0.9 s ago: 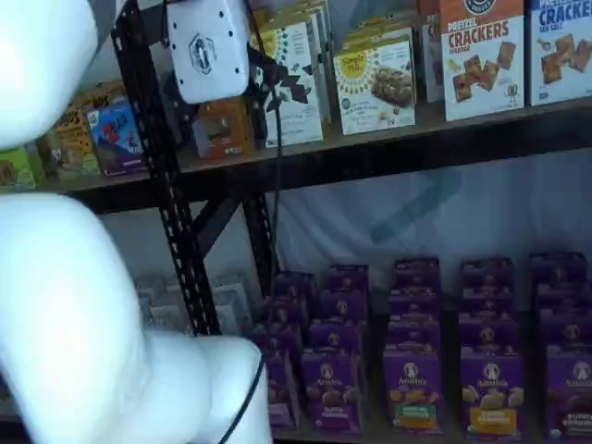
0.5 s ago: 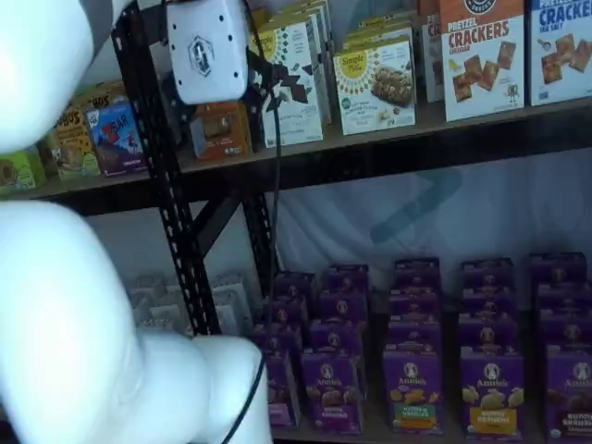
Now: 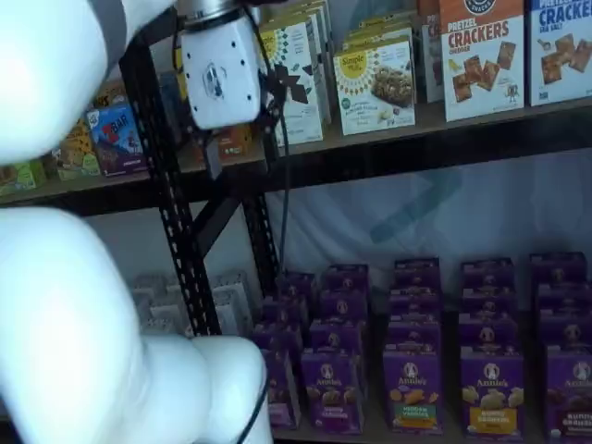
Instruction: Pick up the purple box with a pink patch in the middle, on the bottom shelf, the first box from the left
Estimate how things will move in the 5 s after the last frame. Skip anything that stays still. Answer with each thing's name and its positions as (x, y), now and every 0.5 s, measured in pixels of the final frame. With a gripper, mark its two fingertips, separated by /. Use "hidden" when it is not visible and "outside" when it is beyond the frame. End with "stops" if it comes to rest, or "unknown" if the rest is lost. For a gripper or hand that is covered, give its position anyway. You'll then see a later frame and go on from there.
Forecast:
gripper: (218, 171)/(270, 165) (233, 202)/(283, 198) (243, 231)/(290, 227) (244, 263)/(288, 263) (243, 293)/(286, 294) (242, 319)/(284, 319) (240, 338)/(280, 340) (241, 348)/(280, 349) (242, 356)/(280, 357) (244, 363)/(280, 364) (245, 366)/(281, 366)

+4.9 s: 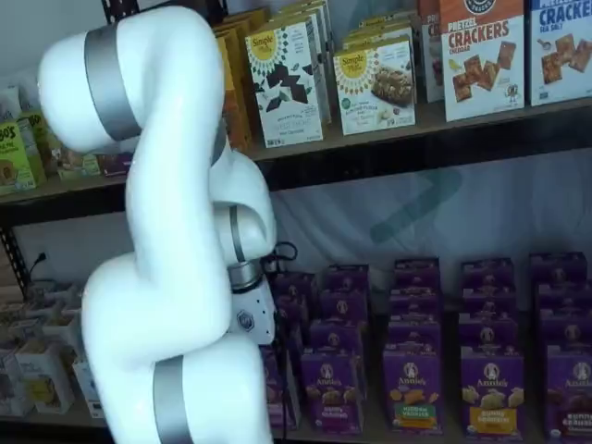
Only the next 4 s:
gripper: (245, 365)/(281, 366) (246, 369)/(281, 369) (246, 372)/(281, 372) (243, 368)/(277, 367) (238, 364)/(271, 364) (238, 357)/(271, 357) (242, 350)/(273, 351) (246, 347)/(277, 348) (248, 346)/(278, 347)

